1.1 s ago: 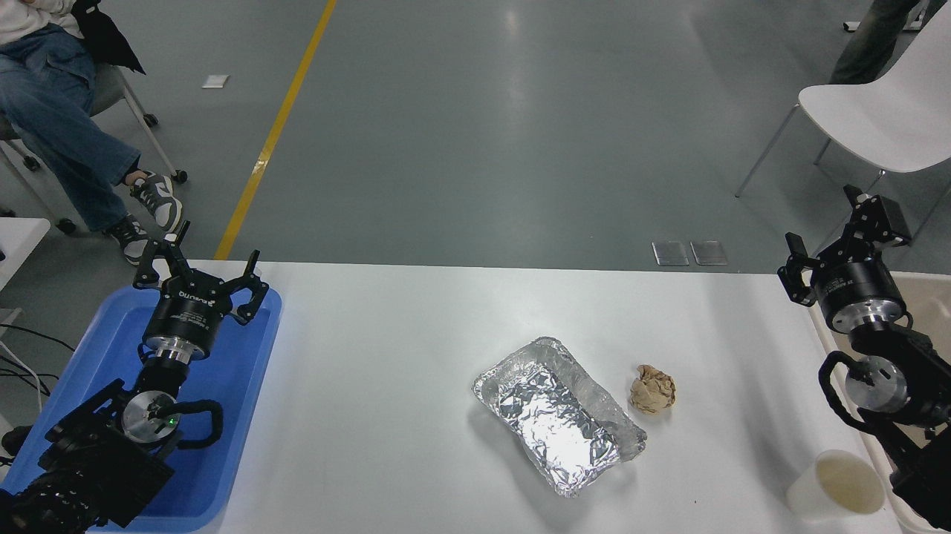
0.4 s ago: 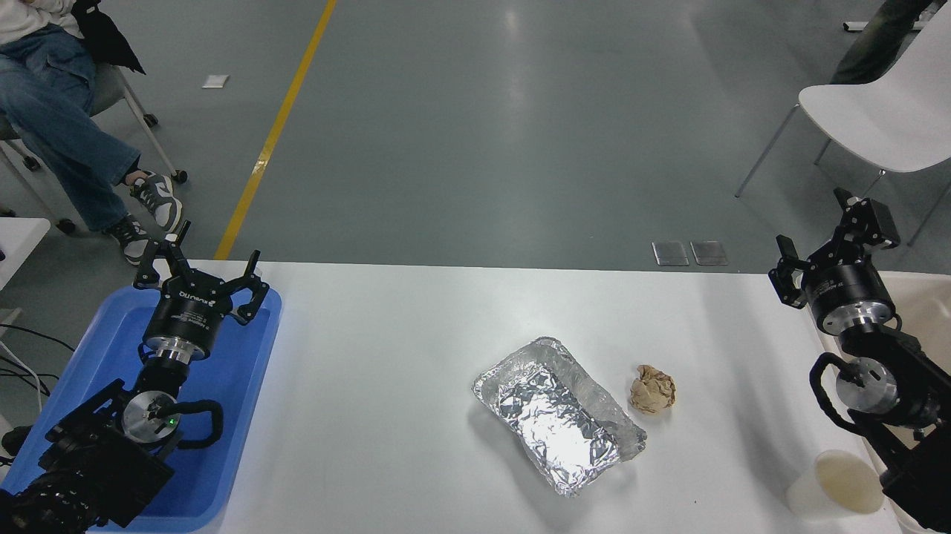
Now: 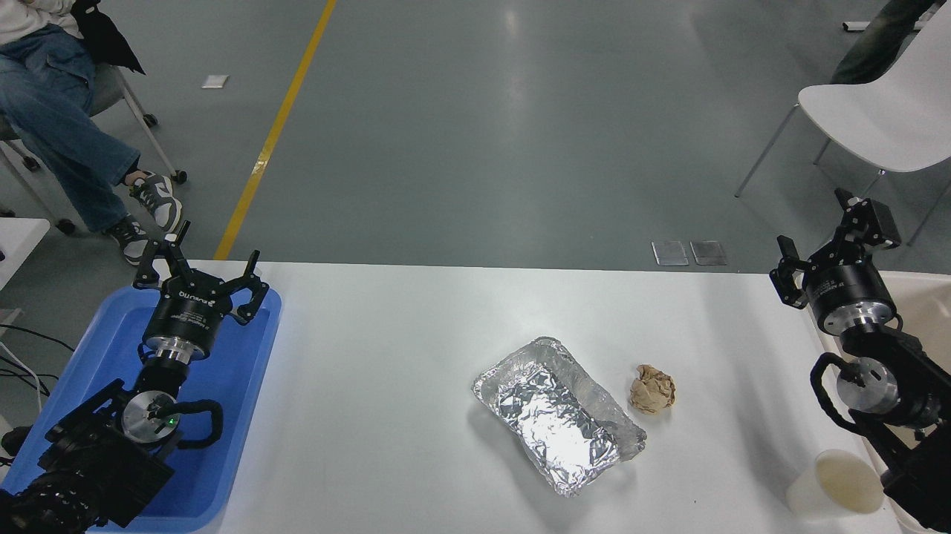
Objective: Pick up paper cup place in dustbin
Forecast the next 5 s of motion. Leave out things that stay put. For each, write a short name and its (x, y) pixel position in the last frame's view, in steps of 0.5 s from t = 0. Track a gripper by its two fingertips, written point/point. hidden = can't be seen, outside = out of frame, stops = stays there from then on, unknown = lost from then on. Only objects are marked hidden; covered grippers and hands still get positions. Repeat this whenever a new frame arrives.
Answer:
robot's right gripper: (833, 192)/(780, 236) (834, 191)/(780, 234) (831, 190)/(782, 235) (889, 109)/(866, 170) (853, 140)/(901, 183) (863, 200)/(946, 222) (839, 277)/(927, 289) (875, 355)/outside (894, 457)/outside (888, 481)/outside (868, 489)/(946, 510)

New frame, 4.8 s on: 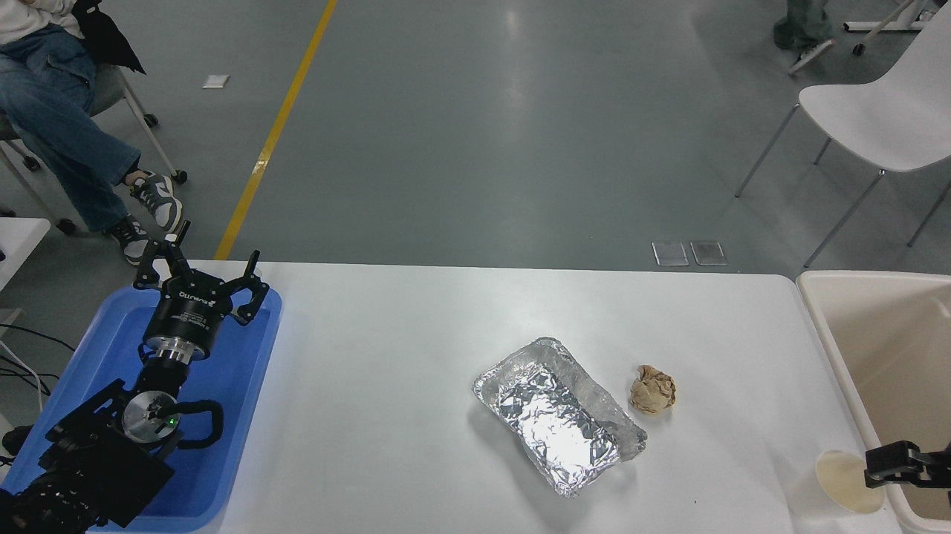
white paper cup: (835, 487) (835, 487) (836, 475) (838, 417) (856, 330) (882, 262) (925, 248) hidden hidden (929, 381) hidden
robot's right gripper: (876, 484)/outside (873, 505)/(888, 509) (866, 497)/(866, 497) (864, 425)/(864, 425) (886, 326)/(886, 326) (903, 268)/(903, 268) outside outside outside (934, 384)/outside (911, 360)/outside

